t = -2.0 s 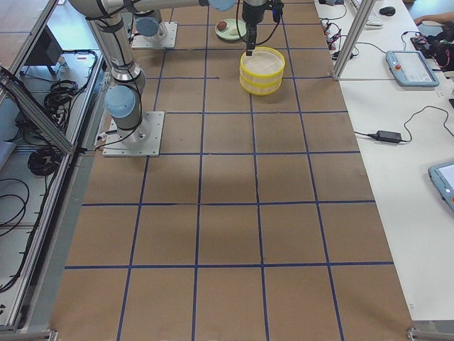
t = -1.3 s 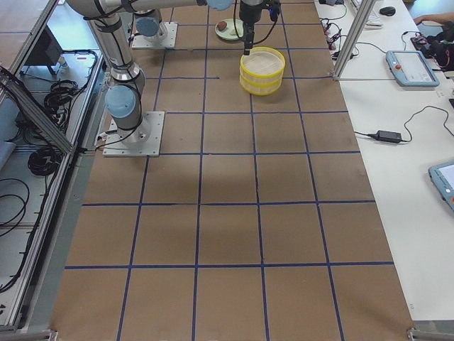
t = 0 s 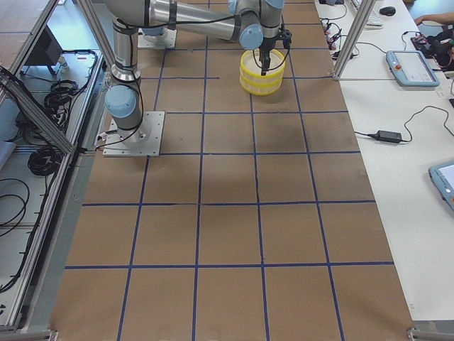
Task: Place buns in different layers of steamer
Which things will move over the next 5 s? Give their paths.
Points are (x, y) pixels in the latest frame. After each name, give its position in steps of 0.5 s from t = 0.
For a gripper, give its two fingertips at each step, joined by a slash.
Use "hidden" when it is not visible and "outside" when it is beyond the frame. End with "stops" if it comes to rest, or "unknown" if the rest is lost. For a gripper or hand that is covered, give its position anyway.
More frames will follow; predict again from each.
upper yellow steamer layer: (262, 66) (262, 66) (262, 67) (262, 73) (265, 88) (266, 93) (265, 94) (265, 89) (266, 81) (266, 74) (265, 71)
robot's left gripper: (234, 19)/(234, 27) (234, 26)/(234, 33) (244, 21)/(244, 23) (253, 17)/(253, 17) (257, 27)/(258, 27) (260, 52)/(261, 52) (260, 55)/(264, 59) (259, 52)/(264, 57) (258, 52)/(263, 57) (257, 30)/(258, 39) (239, 15)/(238, 24)
robot's right gripper: (261, 61)/(263, 75) (264, 69)/(265, 82) (262, 78)/(262, 82) (263, 78)/(263, 79) (271, 94)/(271, 95) (270, 111)/(270, 112) (269, 110)/(269, 111) (268, 103)/(269, 105) (268, 101)/(269, 103) (267, 85)/(267, 86) (263, 75)/(263, 76)

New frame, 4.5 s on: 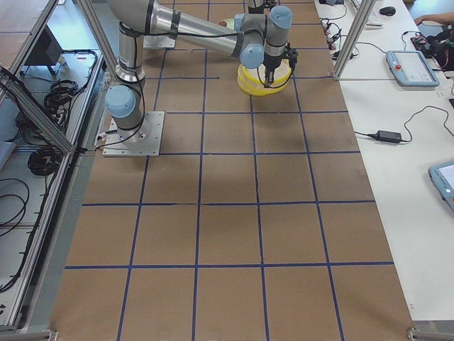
upper yellow steamer layer: (266, 74) (265, 71) (264, 68) stops
robot's left gripper: (258, 31)/(258, 41) (240, 15)/(239, 24) (228, 18)/(227, 27) (225, 21)/(224, 28) (225, 25)/(225, 26) (231, 20)/(231, 20) (234, 18)/(234, 18) (230, 19)/(229, 25) (226, 22)/(225, 29) (225, 26)/(224, 29) (238, 15)/(238, 16)
robot's right gripper: (267, 85)/(267, 87) (263, 75)/(263, 76) (263, 78)/(263, 79) (261, 77)/(261, 78) (259, 78)/(259, 79) (259, 77)/(259, 80) (264, 67)/(264, 79) (259, 50)/(260, 65) (250, 43)/(252, 58) (251, 42)/(254, 56) (252, 39)/(254, 53)

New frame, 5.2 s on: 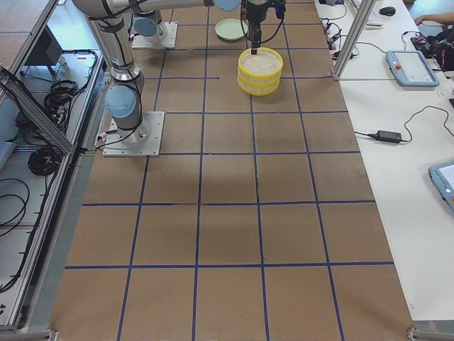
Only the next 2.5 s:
robot's left gripper: (244, 14)/(244, 15) (265, 36)/(266, 37) (267, 54)/(270, 56) (267, 39)/(269, 47) (259, 3)/(259, 12) outside

